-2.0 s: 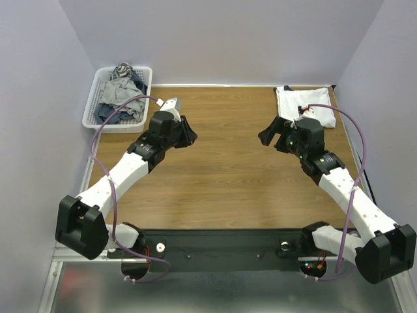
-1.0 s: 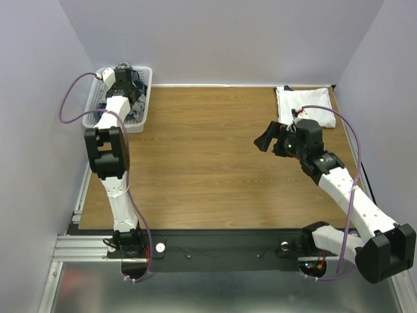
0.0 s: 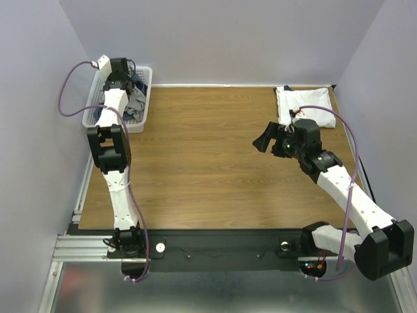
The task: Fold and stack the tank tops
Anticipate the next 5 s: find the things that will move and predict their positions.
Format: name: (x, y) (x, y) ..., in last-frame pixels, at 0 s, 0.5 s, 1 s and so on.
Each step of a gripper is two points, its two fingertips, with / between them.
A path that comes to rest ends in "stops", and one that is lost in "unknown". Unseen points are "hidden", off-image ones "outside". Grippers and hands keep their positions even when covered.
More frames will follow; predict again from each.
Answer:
grey tank top: (126, 95) (134, 64) (217, 70) (223, 128) (222, 136) (222, 136) (220, 134) (221, 118) (219, 127) (224, 143) (225, 145)
robot's left gripper: (126, 86)/(126, 86) (128, 21)/(128, 21) (185, 20)/(185, 20) (202, 135)/(204, 134) (197, 136)/(203, 132) (200, 143)/(208, 140) (202, 134)/(204, 133) (181, 107)/(183, 106) (179, 110)/(180, 109) (177, 149)/(184, 142) (188, 152)/(195, 148)
robot's right gripper: (252, 143)/(270, 147) (252, 144)/(269, 148) (256, 139)/(275, 143) (255, 143)/(273, 148) (245, 154)/(261, 158) (231, 153)/(240, 155) (235, 153)/(236, 153) (268, 113)/(268, 113) (275, 111)/(275, 111) (272, 162)/(280, 166) (268, 152)/(278, 157)

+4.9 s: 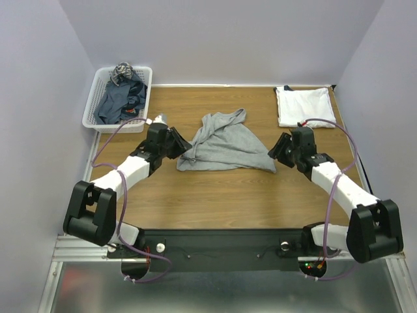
grey tank top: (225, 145) (225, 145) (225, 145) (225, 145) (225, 145) (225, 145) (224, 145) (224, 145) (224, 145) (224, 145) (219, 136)
robot's left gripper: (186, 149)/(191, 145) (189, 149)/(194, 146) (186, 137)/(186, 137) (182, 132)/(183, 132) (181, 151)/(184, 149) (183, 147)/(189, 144) (176, 131)/(178, 130) (172, 135)/(177, 131) (171, 142)/(175, 138) (175, 145)/(177, 144) (171, 128)/(171, 128)
robot's right gripper: (269, 152)/(279, 157) (267, 154)/(277, 159) (269, 147)/(275, 150) (270, 149)/(274, 151) (272, 152)/(272, 152) (276, 137)/(276, 137) (279, 155)/(279, 155) (281, 161)/(281, 161) (280, 164)/(280, 164) (280, 164)/(280, 164) (281, 141)/(281, 141)

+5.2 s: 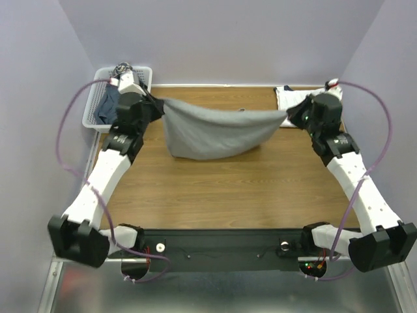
grey tank top: (216, 130) (218, 93) (229, 117) (227, 116) (222, 51) (223, 92) (222, 126) (222, 143) (221, 146) (220, 149) (220, 150)
robot's left gripper: (160, 101)/(160, 101) (109, 76)/(109, 76) (100, 61)/(100, 61) (172, 20)/(172, 20) outside (173, 125)/(173, 125) (183, 164)/(183, 164) (183, 186)/(183, 186) (184, 202)/(184, 202) (180, 208)/(184, 205) (189, 182)/(194, 179)
robot's right gripper: (290, 108)/(290, 108) (352, 47)/(352, 47) (374, 16)/(374, 16) (280, 17)/(280, 17) outside (282, 115)/(282, 115) (285, 163)/(285, 163) (286, 173)/(288, 175) (286, 180)/(291, 185) (288, 173)/(294, 178) (288, 173)/(293, 178)

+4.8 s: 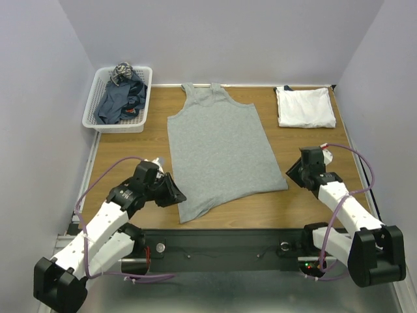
robot's left gripper: (181, 200)/(186, 198) (207, 157)/(211, 155) (218, 147)/(221, 145) (214, 141)/(217, 139) (209, 133)/(212, 131) (203, 126)/(205, 123) stops
robot's right gripper: (288, 172)/(293, 177) (286, 177)/(291, 181) (285, 179)/(286, 180) (284, 183)/(284, 183) (284, 188)/(284, 188) (284, 192)/(284, 192) (286, 188)/(291, 194) (253, 169)/(258, 171) (233, 177)/(238, 177) (240, 189)/(246, 189) (248, 195)/(254, 196)

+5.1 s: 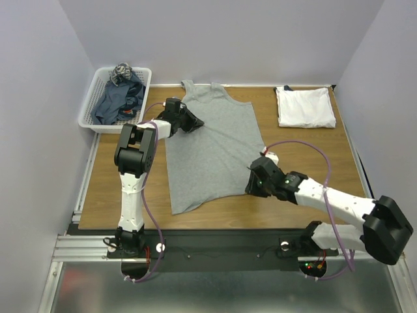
grey tank top: (216, 148) (216, 148) (216, 150) (218, 151) (219, 151) (219, 151) (220, 152) (224, 157) stops
robot's left gripper: (201, 124)/(203, 122) (201, 124)/(203, 122) (202, 124)/(204, 122) (202, 125)/(204, 122) (202, 125)/(204, 122) (200, 131)/(204, 127) (196, 173)/(196, 172) (199, 185)/(200, 185) (189, 163)/(194, 159) (167, 127)/(170, 124) (164, 130)/(168, 128)
robot's right gripper: (245, 190)/(251, 191) (230, 181)/(236, 181) (231, 191)/(236, 192) (242, 202)/(248, 202) (248, 203)/(254, 204) (256, 167)/(264, 169) (262, 166)/(269, 168) (272, 168)/(279, 171) (261, 159)/(271, 162) (194, 201)/(201, 198) (181, 229)/(187, 225)

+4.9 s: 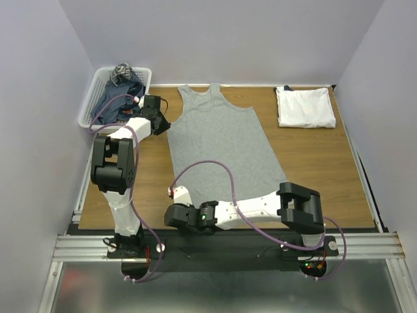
robot's right gripper: (181, 227)/(187, 223) (182, 231)/(188, 227) (183, 229)/(189, 225) (184, 230)/(189, 226) (186, 228)/(189, 226) (193, 222)/(193, 222) (196, 217)/(196, 216) (198, 217)/(198, 217) (201, 217)/(201, 217) (203, 217)/(203, 217) (199, 222)/(199, 222)

